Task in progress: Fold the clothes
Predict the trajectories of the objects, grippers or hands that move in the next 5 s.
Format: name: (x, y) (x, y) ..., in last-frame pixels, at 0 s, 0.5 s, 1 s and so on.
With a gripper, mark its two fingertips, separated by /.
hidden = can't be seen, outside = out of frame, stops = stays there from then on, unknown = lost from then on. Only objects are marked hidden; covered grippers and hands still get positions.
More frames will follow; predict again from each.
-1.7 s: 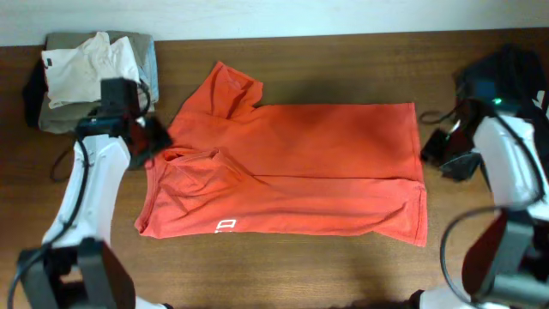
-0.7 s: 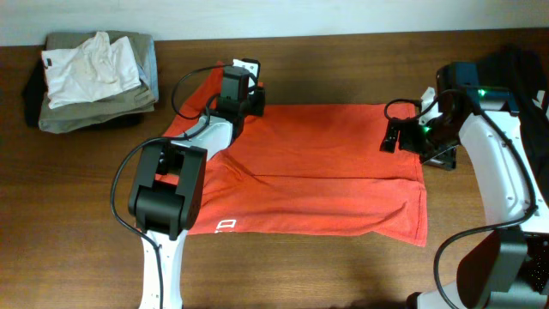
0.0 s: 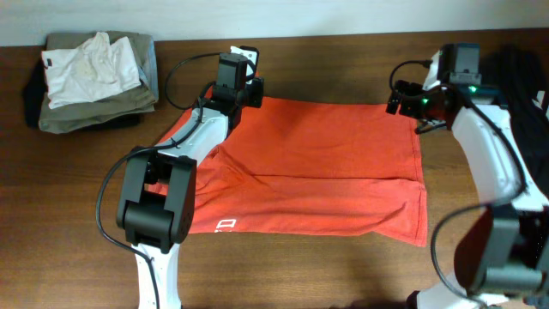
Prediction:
red t-shirt with white lettering: (283, 167) (284, 167) (284, 168) (284, 178) (280, 195) (280, 199) (277, 198) (276, 197) (274, 195) stops
robot's left gripper: (251, 79)/(251, 79) (248, 90)/(248, 90) (249, 89)/(249, 89) (230, 119)/(230, 119) (218, 165)/(218, 165) (206, 181)/(230, 184) (220, 167)/(244, 172) (230, 162)/(253, 169) (228, 164)/(242, 167) (231, 158)/(232, 158) (229, 154)/(235, 156)
robot's right gripper: (390, 102)/(428, 113) (384, 109)/(418, 116) (406, 114)/(406, 114) (430, 127)/(430, 127) (425, 174)/(426, 174) (402, 183)/(438, 202) (402, 180)/(438, 198) (402, 179)/(438, 198) (402, 178)/(438, 196) (405, 177)/(433, 192) (389, 201)/(392, 202)

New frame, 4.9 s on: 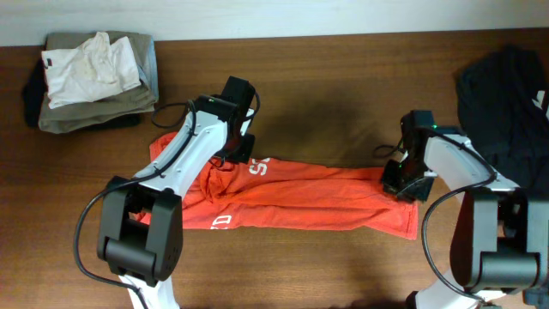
red t-shirt with white lettering: (273, 193) (274, 194) (274, 195) (269, 196) (269, 197) (272, 198) (239, 192) (204, 188) (209, 188) (231, 189) (266, 186)
robot's left gripper: (229, 154)/(235, 156) (225, 155)/(225, 155) (165, 182)/(165, 182) (129, 217)/(130, 217) (156, 173)/(177, 167) (187, 185)/(187, 185) (154, 180)/(154, 180) (98, 194)/(112, 182) (104, 183)/(134, 154) stops
robot's right gripper: (388, 196)/(397, 200) (390, 201)/(390, 201) (390, 201)/(390, 201) (390, 201)/(390, 201) (395, 186)/(407, 190) (380, 200)/(385, 202) (369, 190)/(374, 192) (371, 157)/(401, 167) (327, 178)/(356, 185) (348, 192)/(348, 193) (380, 163)/(381, 163)

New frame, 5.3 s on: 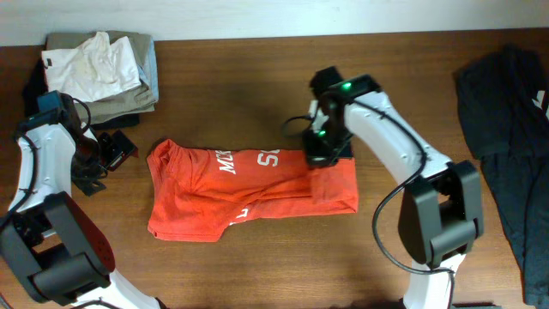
red t-shirt with white lettering: (247, 188) (244, 187) (243, 187) (243, 187) (244, 186) (244, 186) (219, 184) (239, 182) (256, 182) (261, 182) (260, 180)
robot's left gripper: (106, 184)/(136, 155) (106, 184)/(136, 156) (106, 185)/(136, 156) (118, 174)/(147, 150) (159, 166)/(176, 147) (170, 182)/(174, 180) (132, 170)/(132, 170) (224, 143)/(224, 143) (271, 162)/(271, 162) (289, 161)/(291, 161) (227, 149)/(258, 150)
robot's right gripper: (309, 168)/(310, 168) (275, 172)/(297, 172) (278, 199)/(289, 199) (298, 135)/(338, 135) (397, 119)/(436, 135) (396, 119)/(435, 135) (373, 137)/(411, 149) (323, 164)/(357, 172) (320, 163)/(354, 172) (319, 163)/(352, 172) (315, 160)/(348, 170)

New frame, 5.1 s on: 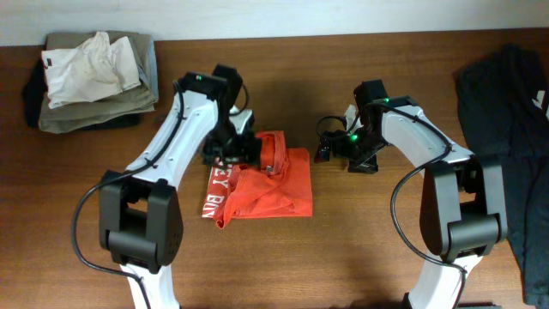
red t-shirt with white lettering: (260, 180) (271, 187) (272, 190) (273, 193) (276, 190) (288, 186) (299, 185) (303, 185) (306, 185) (311, 186) (323, 189)
robot's left gripper: (229, 167)/(259, 168) (289, 190)/(294, 191) (255, 138)/(279, 140) (183, 149)/(220, 143) (183, 147)/(220, 141) (181, 147)/(219, 141) (181, 147)/(219, 142) (181, 148)/(219, 142) (181, 148)/(219, 142) (181, 148)/(219, 142) (188, 136)/(224, 131)
robot's right gripper: (315, 160)/(348, 170) (315, 158)/(347, 168) (333, 137)/(367, 148) (285, 166)/(304, 163) (296, 163)/(297, 163) (325, 156)/(325, 156) (366, 177)/(375, 177) (312, 152)/(336, 156) (316, 156)/(339, 161) (344, 166)/(346, 166) (355, 178)/(395, 184)

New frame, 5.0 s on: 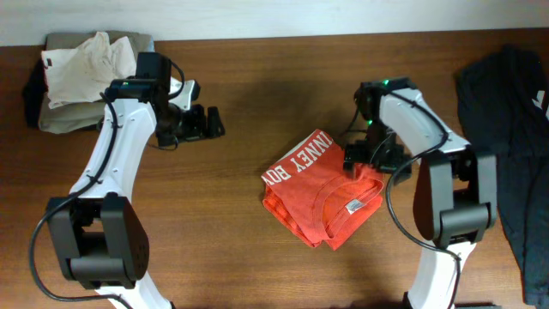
red t-shirt with white lettering: (323, 189) (326, 190) (331, 192) (250, 130) (250, 130) (256, 136) (240, 136) (165, 78) (108, 52) (93, 63) (94, 66)
robot's left gripper: (188, 136)/(224, 131) (269, 150)/(295, 154) (302, 165)/(305, 166) (196, 123)/(215, 115) (221, 105)/(241, 102) (226, 117)/(238, 113) (215, 118)/(216, 118) (135, 51)/(136, 51) (78, 20)/(79, 20) (29, 56)/(52, 47) (55, 55)/(55, 55)
robot's right gripper: (355, 178)/(395, 184) (378, 123)/(415, 138) (377, 127)/(415, 141) (378, 130)/(416, 144) (378, 131)/(416, 144) (378, 131)/(416, 145) (378, 129)/(416, 143) (378, 129)/(415, 142) (378, 134)/(416, 147) (372, 136)/(410, 148) (361, 138)/(399, 148)

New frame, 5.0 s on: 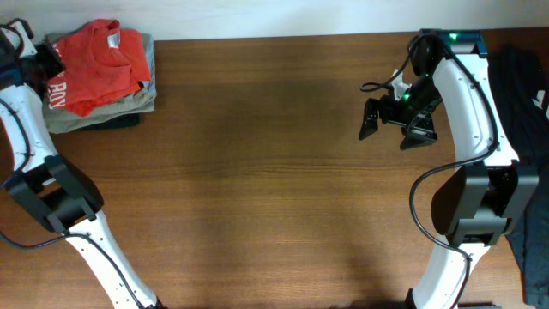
robot's left gripper: (55, 55)/(55, 55) (55, 83)/(62, 80) (71, 26)/(95, 13) (88, 51)/(113, 31) (88, 51)/(113, 31) (88, 52)/(113, 31) (88, 52)/(113, 31) (88, 52)/(113, 31) (88, 52)/(113, 31) (117, 90)/(160, 75) (129, 171)/(182, 179)
robot's right gripper: (361, 138)/(399, 148) (360, 136)/(399, 146) (402, 182)/(456, 178) outside outside (413, 210)/(467, 209) (401, 182)/(447, 183) (390, 186)/(434, 186) stops

